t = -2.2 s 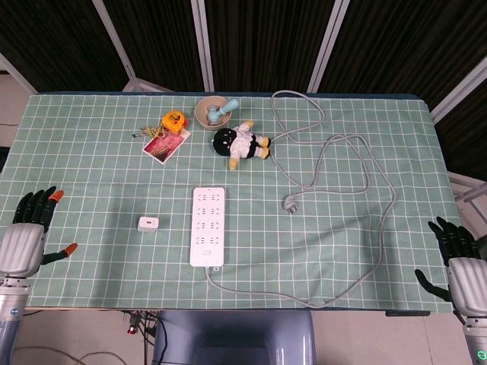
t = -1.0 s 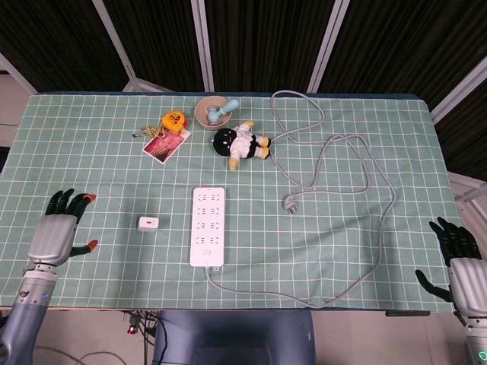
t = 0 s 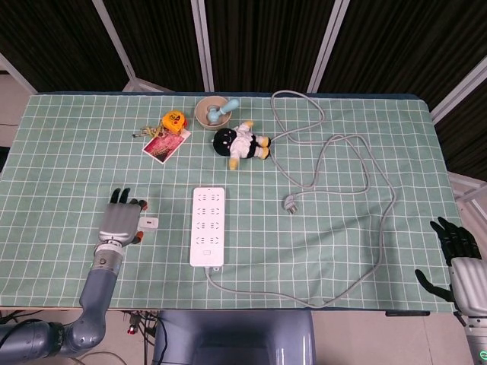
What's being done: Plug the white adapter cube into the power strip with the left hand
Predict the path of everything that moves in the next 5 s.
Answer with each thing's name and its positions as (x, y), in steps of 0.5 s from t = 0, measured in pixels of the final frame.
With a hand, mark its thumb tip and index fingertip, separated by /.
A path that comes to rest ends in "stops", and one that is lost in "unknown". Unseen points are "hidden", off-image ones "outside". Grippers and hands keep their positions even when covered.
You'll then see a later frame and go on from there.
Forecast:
white adapter cube: (148, 224) (148, 224) (154, 220) (167, 213) (189, 206) (202, 206) stops
left robot hand: (142, 233)/(145, 206) (146, 233)/(150, 210) (153, 228)/(156, 209) (168, 220)/(170, 204) (191, 214)/(194, 197) (204, 213)/(206, 197) (206, 213)/(208, 197) (207, 214)/(209, 198) (206, 214)/(208, 198) (206, 214)/(207, 199) (204, 215)/(204, 200)

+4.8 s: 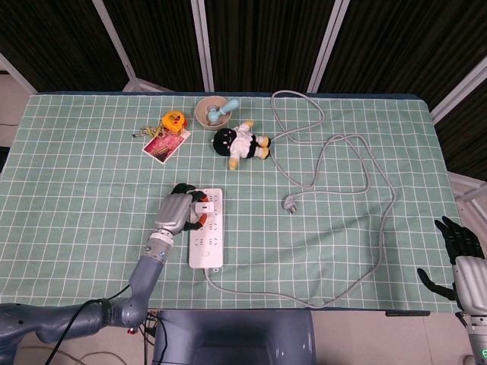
left robot hand: (205, 215)/(206, 200) (200, 216)/(200, 200) (198, 226)/(197, 179) (214, 205)/(209, 192) (230, 211)/(210, 214) (231, 207)/(208, 209) (225, 205)/(202, 206) (222, 206)/(199, 208) (219, 207)/(196, 209) (216, 207)/(193, 209) (212, 205)/(193, 208)

